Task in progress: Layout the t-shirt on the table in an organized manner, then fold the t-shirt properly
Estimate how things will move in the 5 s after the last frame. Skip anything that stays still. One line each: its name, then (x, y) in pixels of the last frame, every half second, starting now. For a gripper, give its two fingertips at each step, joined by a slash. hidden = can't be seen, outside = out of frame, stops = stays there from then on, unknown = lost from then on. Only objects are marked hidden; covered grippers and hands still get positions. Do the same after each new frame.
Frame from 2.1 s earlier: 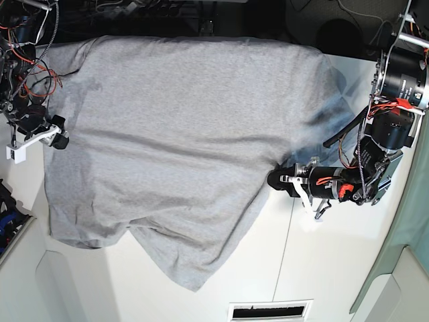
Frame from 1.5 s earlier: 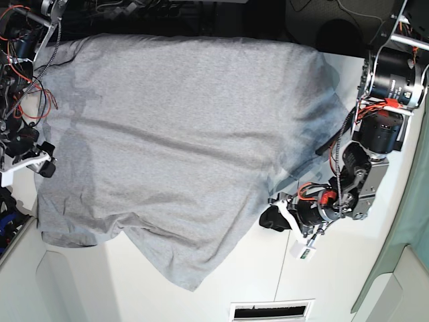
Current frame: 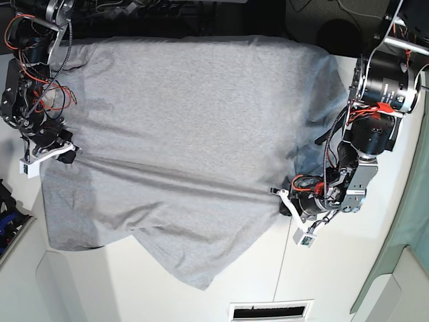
grey t-shirt: (184, 142) (184, 142) (183, 141) (184, 141) (184, 141) (175, 139) (164, 138) (163, 139) (158, 138) (161, 140) (162, 142)
robot's left gripper: (282, 212)/(281, 211) (273, 204)/(268, 202) (260, 210)/(255, 206) (304, 213)/(285, 204) (293, 228)/(278, 223) (223, 173)/(209, 157) (241, 168)/(226, 153) (248, 214)/(231, 200) (232, 211)/(231, 211) (274, 203)/(273, 203) (274, 166)/(274, 166)
robot's right gripper: (73, 154)/(72, 154) (79, 158)/(70, 154) (76, 137)/(70, 136) (78, 100)/(74, 99) (97, 92)/(97, 92) (86, 96)/(86, 96) (71, 155)/(71, 155) (73, 151)/(72, 151) (97, 84)/(96, 84) (79, 84)/(79, 84) (70, 116)/(69, 116)

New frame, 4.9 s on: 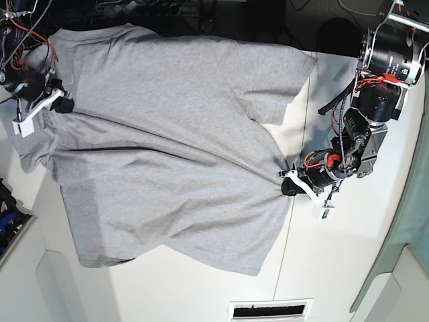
grey t-shirt: (162, 141) (160, 146) (158, 148) (159, 147) (160, 146) (167, 147) (176, 147) (175, 147) (178, 147) (186, 147) (196, 151)
robot's left gripper: (275, 172)/(274, 171) (245, 118)/(244, 118) (230, 95)/(229, 95) (278, 204)/(278, 204) (272, 194)/(272, 194) (332, 171)/(332, 171) (335, 143)/(334, 143) (316, 121)/(315, 121) (303, 109)/(302, 109) (324, 186)/(324, 185) (272, 177)/(272, 177)
robot's right gripper: (71, 104)/(71, 104) (74, 153)/(74, 153) (80, 168)/(80, 168) (81, 146)/(81, 146) (81, 102)/(81, 102) (71, 85)/(71, 85) (55, 108)/(55, 108) (57, 149)/(57, 149) (77, 165)/(77, 165) (49, 152)/(49, 152) (41, 90)/(41, 90)

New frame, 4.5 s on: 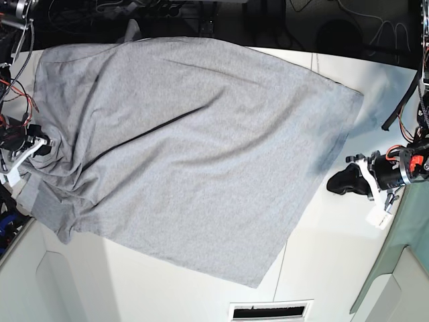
grey t-shirt: (186, 147) (196, 151) (207, 154) (213, 156) (217, 156) (217, 156) (215, 156) (199, 170) (187, 179) (190, 170) (187, 165)
robot's left gripper: (324, 186)/(324, 185) (272, 177)/(272, 177) (308, 169)/(307, 169) (338, 160)/(338, 160) (335, 161)/(335, 161) (342, 169)/(342, 169) (331, 132)/(330, 132) (288, 169)/(287, 169) (278, 162)/(277, 162) (312, 138)/(311, 138) (333, 154)/(332, 154)
robot's right gripper: (49, 152)/(49, 152) (41, 90)/(41, 90) (56, 109)/(56, 109) (74, 155)/(74, 155) (64, 151)/(63, 151) (62, 111)/(61, 111) (90, 103)/(90, 103) (59, 121)/(59, 121) (50, 118)/(49, 118) (46, 113)/(45, 113) (32, 112)/(32, 112)

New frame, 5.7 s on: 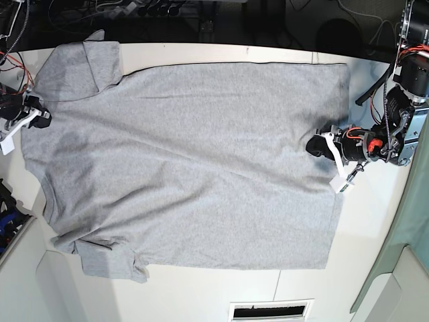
grey t-shirt: (184, 162) (186, 168) (188, 176) (187, 172) (187, 172) (187, 172) (187, 172) (187, 171) (187, 165) (187, 162) (190, 178)
robot's left gripper: (306, 141)/(305, 140) (307, 158)/(307, 158) (310, 171)/(310, 171) (323, 169)/(314, 161) (299, 105)/(290, 94) (343, 126)/(327, 116) (360, 112)/(343, 108) (338, 102)/(324, 97) (346, 99)/(345, 98) (348, 102)/(347, 101) (362, 123)/(361, 123)
robot's right gripper: (51, 126)/(51, 126) (67, 130)/(66, 130) (66, 148)/(66, 148) (14, 140)/(14, 140) (22, 84)/(14, 80) (61, 83)/(48, 79) (76, 66)/(62, 65) (84, 64)/(71, 62) (68, 58)/(68, 58) (60, 52)/(60, 52) (44, 106)/(43, 106)

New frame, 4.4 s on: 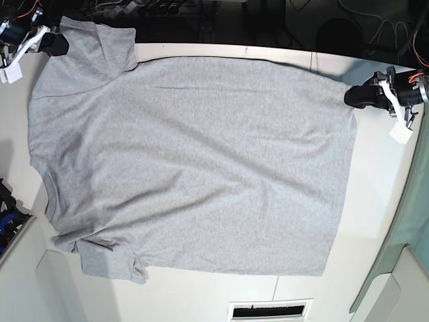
grey t-shirt: (186, 158) (189, 174) (192, 191) (192, 197) stops
robot's left gripper: (345, 99)/(344, 98) (362, 120)/(361, 120) (364, 142)/(363, 142) (358, 166)/(356, 166) (354, 164)/(347, 163) (353, 167)/(342, 165) (343, 152)/(330, 151) (346, 154)/(333, 153) (373, 165)/(358, 166) (366, 159)/(351, 162) (339, 155)/(326, 155)
robot's right gripper: (63, 50)/(63, 50) (45, 96)/(45, 96) (43, 140)/(43, 140) (61, 177)/(61, 176) (68, 165)/(56, 162) (30, 167)/(16, 159) (24, 130)/(10, 119) (65, 140)/(52, 128) (70, 148)/(57, 136) stops

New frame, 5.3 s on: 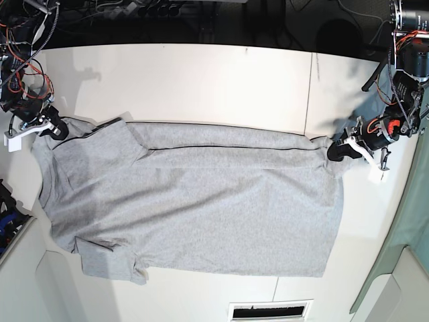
grey t-shirt: (188, 198) (183, 173) (184, 152) (184, 144) (185, 144) (186, 144) stops
robot's left gripper: (325, 151)/(323, 151) (332, 115)/(331, 114) (338, 97)/(336, 96) (339, 93)/(335, 91) (352, 119)/(345, 115) (347, 143)/(336, 135) (360, 195)/(343, 192) (359, 197)/(344, 202) (339, 198)/(323, 201) (330, 195)/(329, 195) (339, 202)/(338, 202)
robot's right gripper: (66, 139)/(65, 138) (50, 108)/(49, 108) (47, 85)/(47, 84) (45, 74)/(45, 74) (6, 96)/outside outside (26, 175)/(15, 168) (40, 176)/(30, 169) (64, 188)/(53, 182) (61, 191)/(60, 190) (40, 181)/(40, 181)

